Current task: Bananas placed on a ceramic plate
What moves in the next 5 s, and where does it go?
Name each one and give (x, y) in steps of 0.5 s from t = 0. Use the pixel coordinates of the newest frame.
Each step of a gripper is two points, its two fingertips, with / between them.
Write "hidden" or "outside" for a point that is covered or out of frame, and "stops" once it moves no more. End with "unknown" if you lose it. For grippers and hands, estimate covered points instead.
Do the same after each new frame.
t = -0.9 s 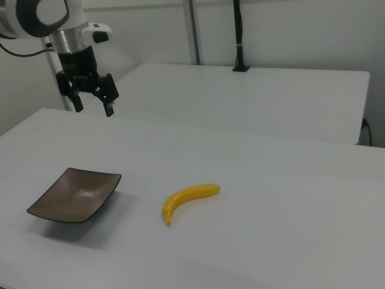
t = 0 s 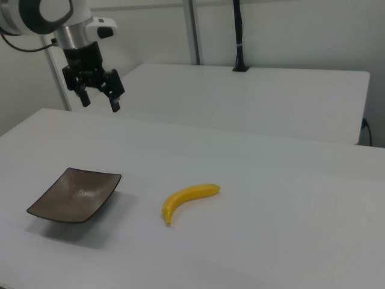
yellow banana: (186, 196) (186, 196) (186, 196) (186, 196) (186, 196) (186, 196) (186, 196) (173, 187) (160, 177) (146, 167) (123, 175)
gripper: (115, 112)/(88, 107) (149, 110)/(128, 101) (175, 134)/(155, 122) (188, 160)/(169, 147) (196, 180)/(179, 167) (202, 198)/(185, 184) (203, 204)/(187, 190) (199, 202)/(192, 196) (195, 198)/(189, 193) (157, 175)/(151, 172) (99, 165)/(94, 164)

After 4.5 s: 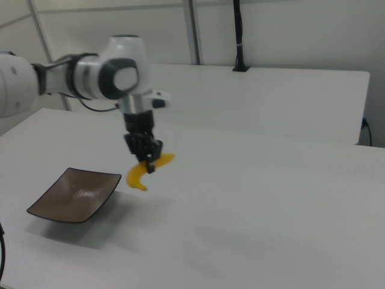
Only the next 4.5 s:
yellow banana: (146, 167) (122, 176) (98, 185) (78, 192) (79, 193) (73, 198) (71, 200) stops
gripper: (153, 174)/(146, 171) (97, 166)/(91, 165) (79, 185)/(75, 185) (84, 197)/(81, 197) (85, 197)/(82, 196) (86, 184)/(78, 182) (85, 153)/(79, 146) (95, 129)/(83, 119) (116, 130)/(91, 124) (122, 125)/(94, 120)

